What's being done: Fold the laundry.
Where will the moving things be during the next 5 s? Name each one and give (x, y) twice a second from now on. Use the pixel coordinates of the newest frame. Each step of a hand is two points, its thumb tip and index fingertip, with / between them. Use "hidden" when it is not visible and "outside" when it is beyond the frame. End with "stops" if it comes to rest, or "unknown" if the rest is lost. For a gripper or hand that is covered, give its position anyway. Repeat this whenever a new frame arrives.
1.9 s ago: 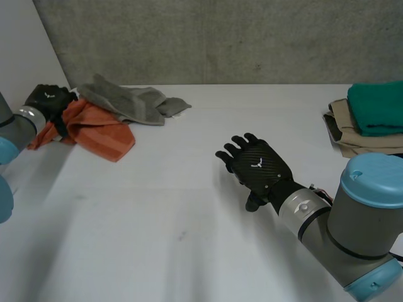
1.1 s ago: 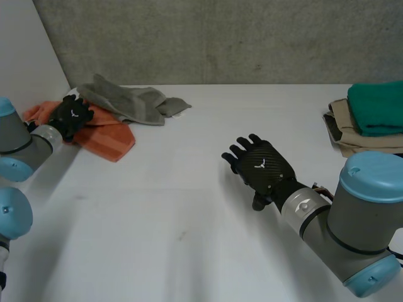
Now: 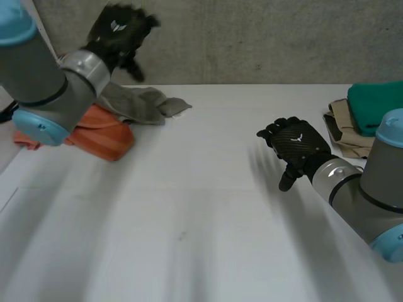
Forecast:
orange towel: (82, 129) (83, 129) (83, 128) (83, 127) (87, 128) (101, 146) (101, 145) (101, 144) (116, 132) (187, 170) (228, 201)
left robot hand: (141, 79)/(158, 25) (103, 107)/(118, 74) (74, 129)/(87, 114) (79, 123)/(91, 111) (104, 86)/(114, 74) (175, 61)/(195, 40) (78, 149)/(103, 114) (87, 144)/(101, 125) (116, 95)/(127, 81) (171, 116)/(191, 75) (156, 179)/(186, 131)
right robot hand: (283, 188)/(258, 134) (282, 198)/(254, 146) (281, 206)/(251, 156) (283, 206)/(253, 155) (289, 197)/(260, 145) (297, 182)/(272, 129) (293, 194)/(266, 143) (291, 203)/(263, 152) (297, 195)/(270, 142) (308, 182)/(285, 127) (311, 212)/(289, 155)

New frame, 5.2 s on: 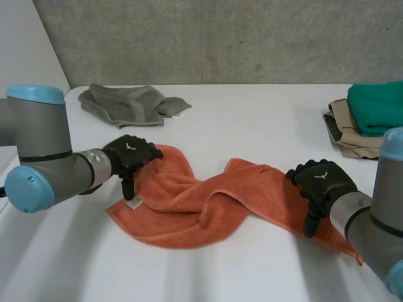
orange towel: (228, 201) (218, 113) (215, 122) (219, 169) (219, 171) (215, 169) (209, 157) (183, 144) (183, 133) (211, 126) (230, 160)
left robot hand: (129, 198)/(161, 156) (119, 92)/(135, 74) (123, 104)/(130, 92) (127, 177)/(135, 152) (111, 201)/(120, 161) (104, 156)/(109, 135) (88, 71)/(92, 59) (76, 30)/(83, 18) (79, 59)/(88, 48) (94, 117)/(101, 108) (92, 143)/(98, 131)
right robot hand: (309, 235)/(286, 176) (323, 117)/(318, 88) (321, 147)/(309, 127) (292, 194)/(268, 171) (258, 171)/(227, 143) (244, 162)/(223, 141) (271, 131)/(257, 111) (244, 148)/(223, 116) (245, 161)/(223, 127) (296, 148)/(281, 125) (305, 170)/(287, 125)

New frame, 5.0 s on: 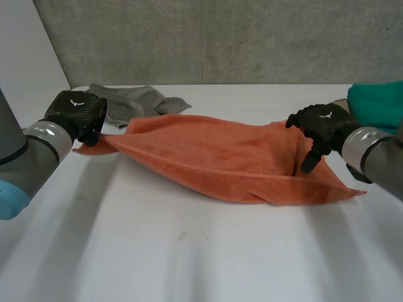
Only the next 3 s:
orange towel: (230, 160) (228, 161) (217, 115) (206, 68) (195, 22) (219, 164) (221, 169)
left robot hand: (92, 143)/(98, 131) (89, 153)/(96, 143) (70, 103)/(76, 96) (51, 53)/(57, 48) (31, 3)/(38, 0) (79, 195)/(92, 181) (97, 149)/(109, 133)
right robot hand: (305, 170)/(287, 125) (337, 208)/(317, 178) (349, 146)/(334, 122) (361, 84)/(351, 66) (373, 22)/(368, 10) (378, 199)/(365, 191) (358, 167)/(346, 150)

